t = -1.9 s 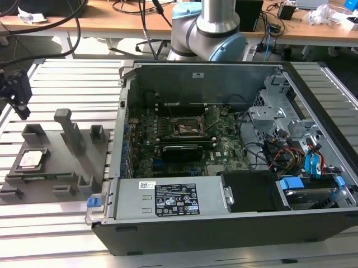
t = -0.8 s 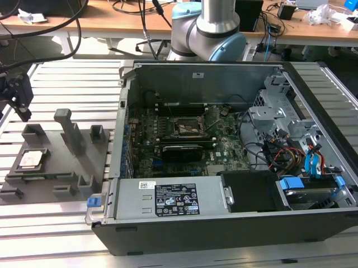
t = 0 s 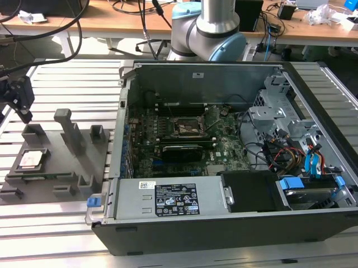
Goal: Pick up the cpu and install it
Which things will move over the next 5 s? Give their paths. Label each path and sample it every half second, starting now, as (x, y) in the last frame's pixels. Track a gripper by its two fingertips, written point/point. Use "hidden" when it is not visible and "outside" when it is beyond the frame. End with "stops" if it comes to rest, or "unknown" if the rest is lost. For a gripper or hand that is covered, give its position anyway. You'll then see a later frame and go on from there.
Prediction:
gripper: (29, 122)/(4, 122) (30, 123)/(4, 123) (30, 124)/(5, 124) (31, 125)/(6, 125) (31, 126)/(7, 126) (32, 127)/(8, 127) (33, 128)/(8, 128) (33, 129)/(9, 129) (34, 129)/(10, 130) stops

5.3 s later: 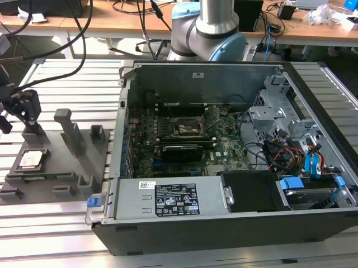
gripper: (35, 132)/(11, 132) (36, 133)/(12, 133) (36, 133)/(13, 134) (37, 134)/(13, 135) (38, 135)/(14, 135) (38, 136)/(15, 136) (38, 136)/(15, 137) (39, 137)/(16, 137) (39, 138)/(16, 138) stops

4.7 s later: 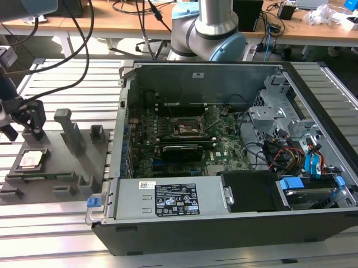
gripper: (40, 139)/(17, 139) (41, 140)/(18, 140) (41, 141)/(19, 141) (42, 141)/(19, 142) (42, 142)/(20, 143) (43, 143)/(20, 143) (44, 144)/(21, 145) (43, 146)/(21, 146) (40, 148)/(18, 148) (39, 148)/(17, 149) (39, 151)/(16, 152)

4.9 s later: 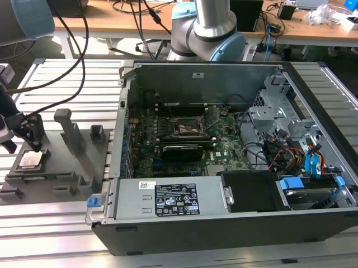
gripper: (39, 150)/(16, 151) (40, 152)/(17, 154) (40, 156)/(18, 157) (41, 159)/(19, 160) (42, 160)/(20, 161) (43, 161)/(21, 162) stops

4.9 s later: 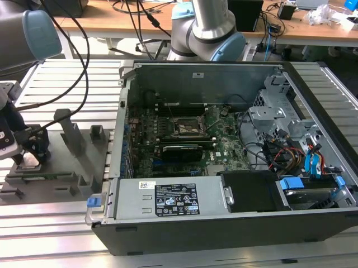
silver square CPU: (31, 159) (31, 159) (31, 159) (30, 158) (29, 157) (29, 156) (28, 155) (28, 155) stops
gripper: (43, 162)/(24, 163) (43, 162)/(24, 163) (42, 161)/(23, 163) (42, 161)/(23, 162) (41, 160)/(22, 161) (41, 159)/(21, 161) (41, 159)/(21, 160) (40, 158)/(20, 159) stops

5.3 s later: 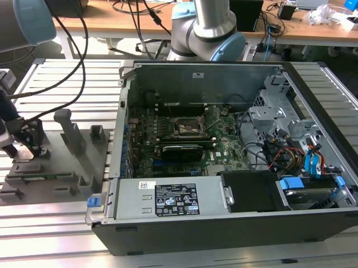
silver square CPU: (25, 152) (24, 152) (24, 151) (23, 150) (22, 149) (21, 149) (21, 148) (19, 146) (18, 145) stops
gripper: (38, 155)/(18, 156) (37, 154)/(17, 156) (37, 154)/(17, 155) (36, 153)/(16, 154) (36, 152)/(15, 154) (35, 152)/(15, 153) (35, 151)/(14, 152) (32, 147)/(11, 149) (32, 147)/(11, 148) stops

